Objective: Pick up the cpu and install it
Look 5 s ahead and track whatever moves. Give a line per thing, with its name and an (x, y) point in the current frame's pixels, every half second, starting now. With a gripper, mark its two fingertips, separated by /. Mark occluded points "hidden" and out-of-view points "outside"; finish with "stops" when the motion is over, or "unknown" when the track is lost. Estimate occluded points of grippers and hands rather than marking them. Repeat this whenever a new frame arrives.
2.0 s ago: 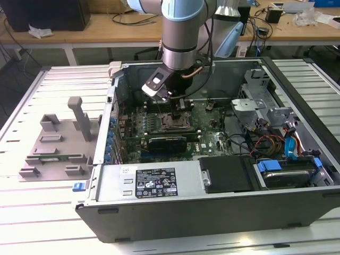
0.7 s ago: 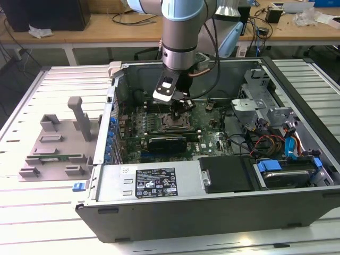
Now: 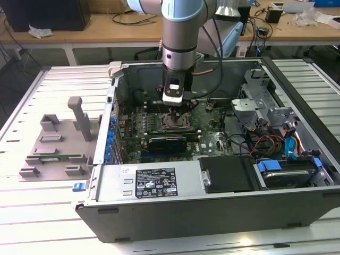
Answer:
gripper: (175, 120)/(175, 120) (175, 120)/(175, 120) (175, 120)/(175, 120) (176, 120)/(175, 120) (176, 120)/(176, 120) (176, 121)/(176, 121) (176, 121)/(176, 121) (174, 120)/(174, 120) (170, 120)/(169, 120) (165, 120)/(165, 120) (165, 120)/(165, 120)

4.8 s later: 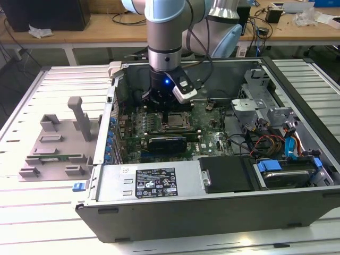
gripper: (165, 120)/(165, 120) (165, 120)/(165, 121) (165, 121)/(165, 121) (165, 120)/(165, 120) (165, 116)/(165, 116) (166, 116)/(165, 116) (176, 116)/(176, 116) (177, 113)/(177, 113) stops

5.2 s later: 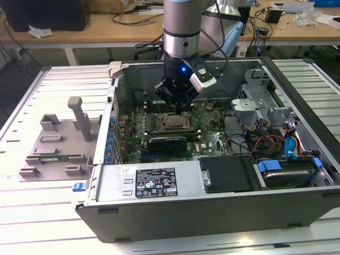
gripper: (178, 113)/(178, 113) (173, 113)/(173, 113) (163, 112)/(163, 112) (154, 111)/(154, 111) (151, 111)/(151, 111) (151, 109)/(151, 109) (151, 107)/(151, 107) (151, 107)/(151, 107) (151, 105)/(151, 105) (152, 103)/(152, 103) (152, 100)/(152, 100)

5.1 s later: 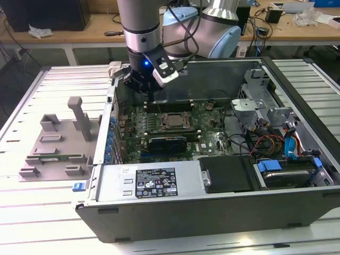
metal CPU socket lever: (159, 107) (160, 107) (162, 106) (164, 106) (166, 106) (168, 107) (169, 107) stops
gripper: (152, 100)/(152, 100) (152, 98)/(152, 98) (157, 99)/(157, 99) (163, 99)/(163, 99) (172, 100)/(172, 100) (174, 101)/(174, 101) (176, 103)/(176, 103) (176, 103)/(175, 103) (175, 102)/(175, 102) (175, 104)/(175, 104) (175, 106)/(175, 106)

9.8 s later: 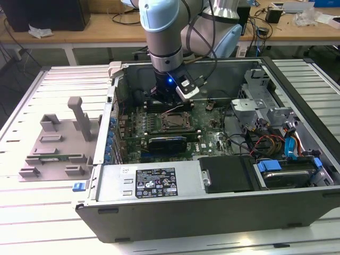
gripper: (176, 109)/(176, 109) (176, 107)/(176, 107) (176, 103)/(176, 103) (176, 100)/(176, 100) (176, 98)/(176, 98) (176, 96)/(176, 96) (176, 95)/(176, 95) (176, 95)/(176, 95) (174, 96)/(174, 96) (174, 97)/(174, 97) (174, 101)/(174, 101)

